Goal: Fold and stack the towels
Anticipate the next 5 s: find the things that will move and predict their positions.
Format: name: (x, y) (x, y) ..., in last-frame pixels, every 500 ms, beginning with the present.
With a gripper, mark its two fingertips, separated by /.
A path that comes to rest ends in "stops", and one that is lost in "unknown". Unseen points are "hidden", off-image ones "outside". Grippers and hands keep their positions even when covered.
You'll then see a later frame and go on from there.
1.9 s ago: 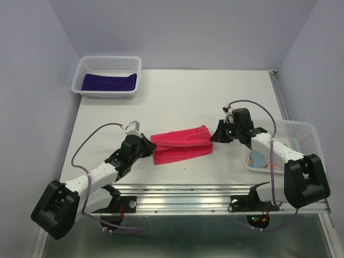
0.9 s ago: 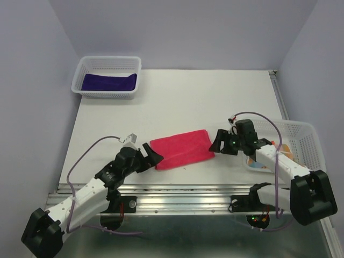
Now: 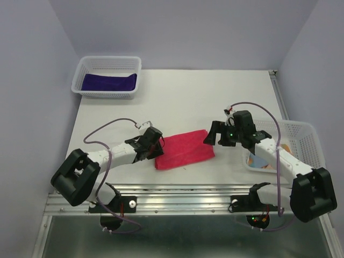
pink towel: (184, 149) (182, 139) (167, 113) (146, 86) (130, 71) (123, 70) (117, 75) (113, 79) (110, 81) stops
robot's left gripper: (157, 154)/(162, 152) (162, 141)/(162, 141) (158, 101)/(158, 101) (135, 67)/(135, 67) (119, 55)/(119, 55) (103, 56)/(103, 56) (101, 64)/(101, 64) (94, 70)/(94, 70) (84, 70)/(101, 71) (111, 61)/(131, 58) (137, 91)/(155, 88)
robot's right gripper: (203, 142)/(217, 143) (205, 138)/(220, 138) (208, 134)/(223, 135) (210, 134)/(225, 136) (210, 135)/(225, 136) (210, 134)/(225, 136) (210, 135)/(225, 136) (208, 134)/(223, 135) (211, 123)/(227, 125) (269, 119)/(283, 133) (268, 149)/(278, 165)

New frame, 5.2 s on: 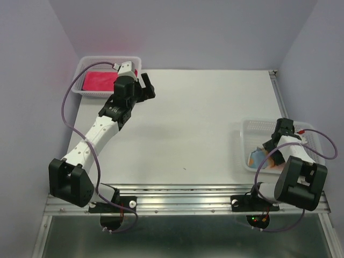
orange polka-dot towel: (270, 157) (274, 129) (211, 114) (181, 132) (181, 132) (181, 132) (181, 131) (179, 134) (174, 143) stops
robot's left gripper: (135, 91)/(153, 87) (133, 93)/(150, 89) (131, 108)/(147, 102) (131, 132)/(146, 124) (138, 145)/(152, 138) (126, 148)/(139, 138) (126, 148)/(139, 138) (129, 146)/(142, 137) (133, 145)/(146, 136) (146, 152)/(156, 147) (153, 148)/(158, 147)
robot's right gripper: (269, 152)/(276, 162) (284, 127)/(284, 127) (220, 85)/(222, 86) (206, 126)/(224, 127) (175, 151)/(191, 144) (155, 153)/(167, 146) (162, 147)/(164, 147) (169, 134)/(169, 134) (186, 166)/(186, 166) (189, 169)/(189, 169) (190, 166)/(190, 166)

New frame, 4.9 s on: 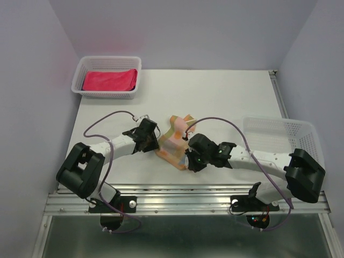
orange polka-dot towel: (175, 144) (176, 141) (177, 136) (174, 116) (168, 119) (164, 133) (169, 121) (156, 117) stops
robot's left gripper: (152, 148)/(158, 146) (157, 148)/(157, 148) (155, 136)/(155, 136) (148, 89)/(148, 89) (130, 73)/(130, 73) (135, 78)/(135, 78) (144, 70)/(144, 70) (149, 70)/(149, 70) (142, 73)/(150, 69) (137, 118)/(152, 110) (133, 152)/(147, 142)
robot's right gripper: (190, 167)/(190, 167) (192, 163)/(192, 163) (194, 152)/(194, 152) (195, 100)/(195, 100) (197, 81)/(197, 81) (198, 88)/(198, 88) (202, 72)/(202, 72) (196, 79)/(196, 79) (181, 103)/(184, 101) (177, 128)/(186, 125) (182, 137)/(190, 135)

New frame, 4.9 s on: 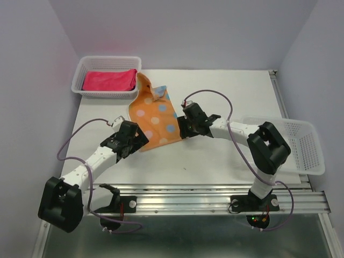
orange polka-dot towel: (155, 117) (155, 117) (157, 115) (169, 125) (169, 150) (175, 126) (176, 146) (182, 127) (180, 115) (180, 113) (181, 123)
robot's left gripper: (131, 150)/(146, 140) (139, 151)/(146, 147) (149, 140)/(149, 140) (145, 109)/(145, 109) (147, 111)/(147, 111) (151, 101)/(151, 101) (147, 107)/(147, 107) (159, 78)/(159, 78) (162, 72)/(162, 72) (160, 75)/(160, 75) (158, 97)/(158, 97)
robot's right gripper: (181, 135)/(190, 132) (185, 136)/(186, 136) (187, 133)/(187, 133) (196, 109)/(196, 109) (202, 110)/(203, 110) (207, 102)/(207, 102) (213, 112)/(213, 111) (197, 79)/(197, 79) (200, 81)/(200, 81) (201, 75)/(201, 75) (204, 96)/(204, 96)

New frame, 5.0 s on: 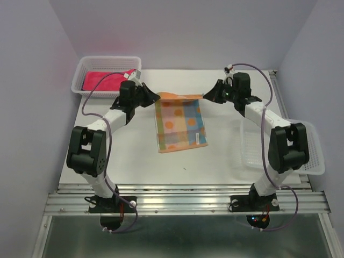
orange polka-dot towel: (181, 123) (181, 128) (180, 128) (180, 129) (180, 129) (180, 129) (182, 135) (182, 144) stops
robot's left gripper: (158, 97)/(158, 97) (159, 128)/(159, 128) (160, 141)/(160, 141) (146, 136)/(161, 131) (149, 110)/(160, 106) (159, 111)/(159, 111) (160, 116)/(160, 116) (158, 133)/(158, 133) (157, 146)/(157, 146) (150, 149)/(163, 145) (154, 149)/(166, 145)
robot's right gripper: (204, 96)/(204, 96) (207, 126)/(207, 126) (207, 137)/(208, 137) (203, 127)/(214, 129) (197, 106)/(204, 106) (199, 107)/(199, 107) (202, 112)/(202, 112) (204, 130)/(204, 130) (206, 143)/(206, 143) (201, 143)/(211, 144) (201, 143)/(211, 143)

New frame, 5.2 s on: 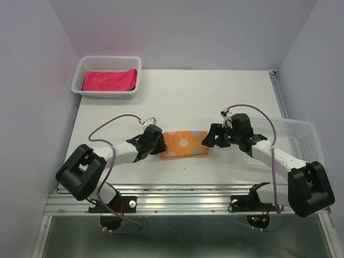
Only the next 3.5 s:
orange polka-dot towel: (184, 145) (181, 137) (163, 101) (140, 79) (125, 72) (117, 77) (106, 80) (104, 80)
robot's left gripper: (161, 148)/(166, 147) (161, 134)/(161, 134) (146, 91)/(146, 91) (122, 62)/(122, 62) (107, 60)/(107, 60) (100, 70)/(100, 70) (83, 67)/(100, 70) (75, 52)/(95, 49)
robot's right gripper: (201, 143)/(211, 143) (201, 135)/(213, 134) (205, 133)/(220, 132) (207, 132)/(222, 131) (207, 133)/(222, 133) (208, 134)/(224, 134) (207, 134)/(223, 134) (211, 127)/(227, 130)

